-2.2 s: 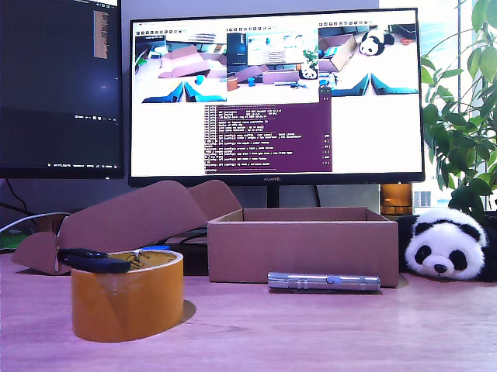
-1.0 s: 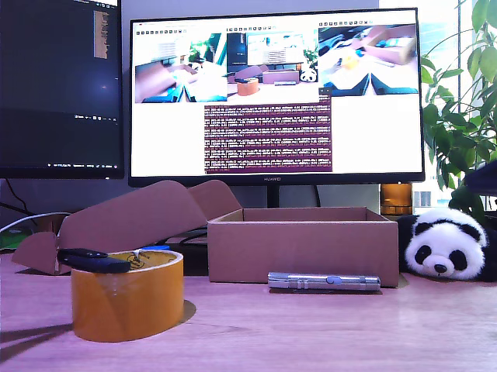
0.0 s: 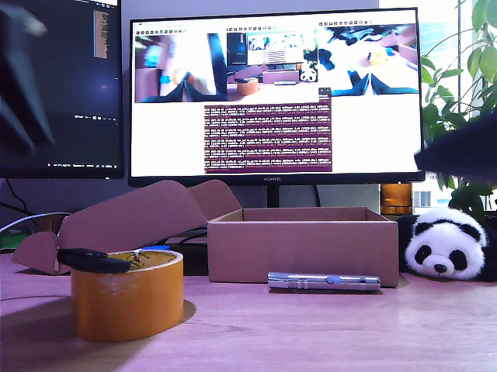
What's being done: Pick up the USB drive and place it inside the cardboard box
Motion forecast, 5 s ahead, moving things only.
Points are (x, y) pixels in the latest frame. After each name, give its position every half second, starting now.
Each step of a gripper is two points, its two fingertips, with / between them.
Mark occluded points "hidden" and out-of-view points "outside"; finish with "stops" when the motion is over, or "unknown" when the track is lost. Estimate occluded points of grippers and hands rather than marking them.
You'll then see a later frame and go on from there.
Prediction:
black USB drive: (93, 261) (93, 261) (93, 261) (93, 261) (93, 261) (93, 261) (93, 261) (93, 261) (90, 261) (127, 219) (192, 149)
left gripper: (32, 153)/(36, 149) (23, 205)/(63, 182) (37, 236)/(90, 205) (61, 255)/(113, 224) (64, 282)/(116, 251) (65, 287)/(116, 257) (64, 290)/(114, 261) (66, 289)/(104, 265) (68, 285)/(93, 268) (113, 241)/(127, 228) (186, 170)/(188, 161)
right gripper: (417, 165)/(415, 157) (420, 200)/(416, 188) (422, 215)/(417, 201) (424, 219)/(418, 204) (425, 225)/(421, 211) (425, 225)/(421, 211) (425, 225)/(421, 211) (425, 225)/(421, 211) (426, 226)/(422, 212) (434, 214)/(430, 201) (445, 193)/(443, 182)

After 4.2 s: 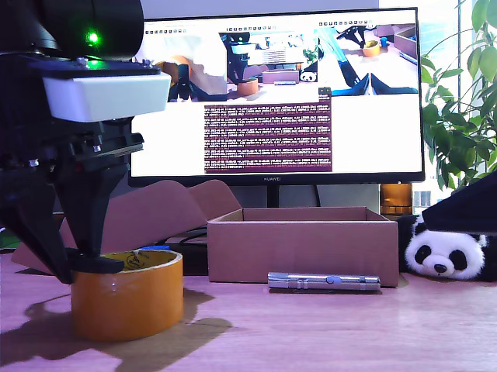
black USB drive: (89, 261) (153, 191) (218, 121) (256, 96) (276, 102) (292, 121) (307, 140) (320, 164) (317, 195) hidden hidden
left gripper: (68, 284)/(90, 269) (142, 213)/(152, 201) (216, 142)/(213, 134) (258, 116)/(251, 110) (280, 122)/(273, 115) (296, 139)/(289, 133) (312, 156)/(306, 150) (327, 177)/(319, 171) (326, 209)/(317, 204) (328, 204)/(313, 205) (301, 172)/(291, 171)
right gripper: (426, 226)/(422, 212) (438, 206)/(435, 194) (450, 185)/(448, 175) (462, 176)/(460, 167) (474, 174)/(471, 165) outside outside outside outside outside outside

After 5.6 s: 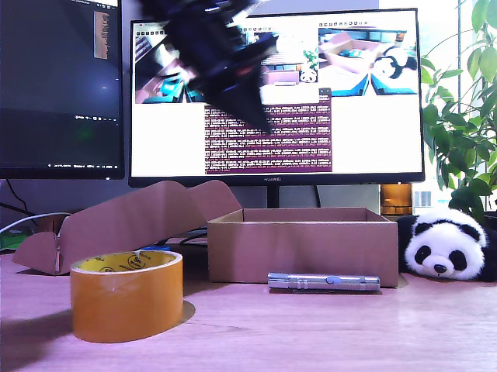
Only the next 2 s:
left gripper: (269, 133)/(266, 130) (191, 132)/(191, 128) (144, 131)/(147, 127) outside outside

